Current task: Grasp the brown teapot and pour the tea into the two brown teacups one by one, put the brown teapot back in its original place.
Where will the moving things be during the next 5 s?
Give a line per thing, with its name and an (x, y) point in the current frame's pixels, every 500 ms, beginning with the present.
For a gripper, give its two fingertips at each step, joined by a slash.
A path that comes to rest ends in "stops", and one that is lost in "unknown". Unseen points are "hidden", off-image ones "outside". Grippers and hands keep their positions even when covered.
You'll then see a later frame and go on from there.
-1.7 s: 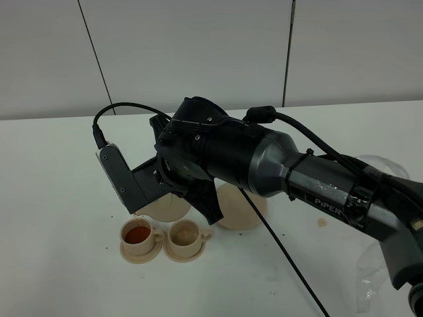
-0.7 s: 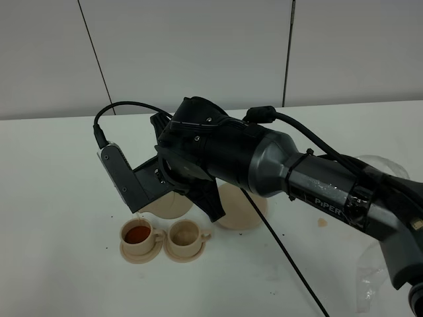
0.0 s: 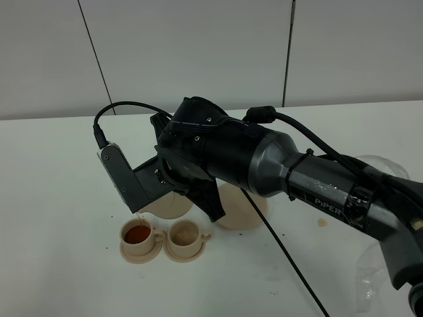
brown teapot: (169, 193) (165, 196) (163, 198) (162, 198) (161, 199) (155, 205) (148, 210) (137, 209) (139, 211) (141, 213) (156, 210)
black robot gripper: (188, 183)/(186, 177) (184, 186)/(183, 180) (183, 187)/(181, 181) (182, 187)/(180, 181) (180, 189)/(178, 183) (175, 195)/(173, 189) (168, 201)/(167, 193) (159, 201)/(158, 193) (161, 202)/(160, 194) (163, 204)/(162, 196) (178, 202)/(177, 194)

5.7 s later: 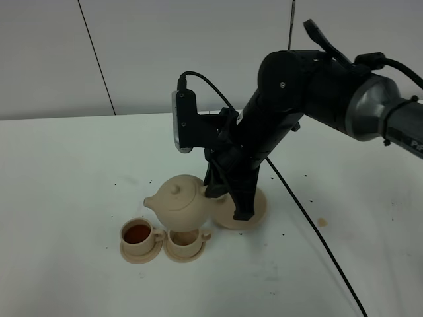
brown teapot: (184, 203) (196, 213) (196, 207) (202, 209) (209, 211) (216, 213) (221, 209) (220, 212) (218, 213) (217, 211) (216, 209)
black robot gripper: (206, 196)/(205, 188) (221, 208)/(220, 200) (220, 203)/(219, 195) (225, 205)/(224, 197) (232, 207)/(231, 199) (238, 208)/(237, 200) (243, 204)/(241, 196) (240, 206)/(239, 198) (237, 207)/(236, 199) (237, 204)/(235, 196) (236, 201)/(234, 194)

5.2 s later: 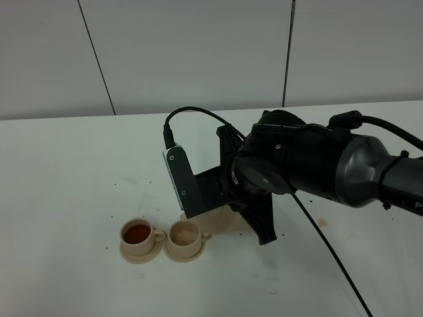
brown teapot: (215, 208) (214, 205) (213, 202) (213, 201) (213, 200) (212, 199) (212, 198) (212, 198) (212, 197) (212, 195) (210, 193)
black robot gripper: (235, 200)/(234, 193) (234, 196)/(232, 189) (233, 192)/(231, 186) (232, 190)/(230, 184) (232, 189)/(230, 182) (230, 187)/(228, 180) (230, 186)/(228, 179) (230, 186)/(228, 179) (230, 184)/(228, 177) (229, 182)/(227, 175) (227, 180)/(225, 174)

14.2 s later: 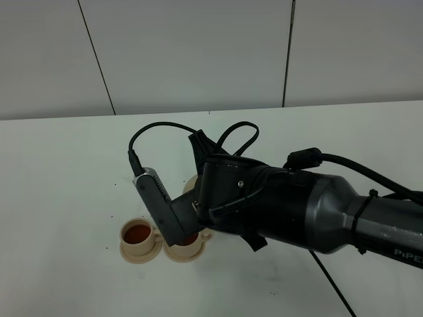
brown teapot: (205, 199) (206, 202) (211, 208) (209, 201) (207, 193) (207, 185) (218, 178) (232, 166) (241, 172) (243, 182) (236, 183)
black robot gripper: (221, 186)/(219, 179) (224, 192)/(222, 185) (231, 200)/(230, 193) (231, 194)/(230, 186) (231, 187)/(230, 179) (232, 180)/(231, 172) (242, 174)/(242, 166) (254, 165)/(254, 157) (262, 171)/(262, 164) (264, 181)/(264, 174) (257, 182)/(257, 174)

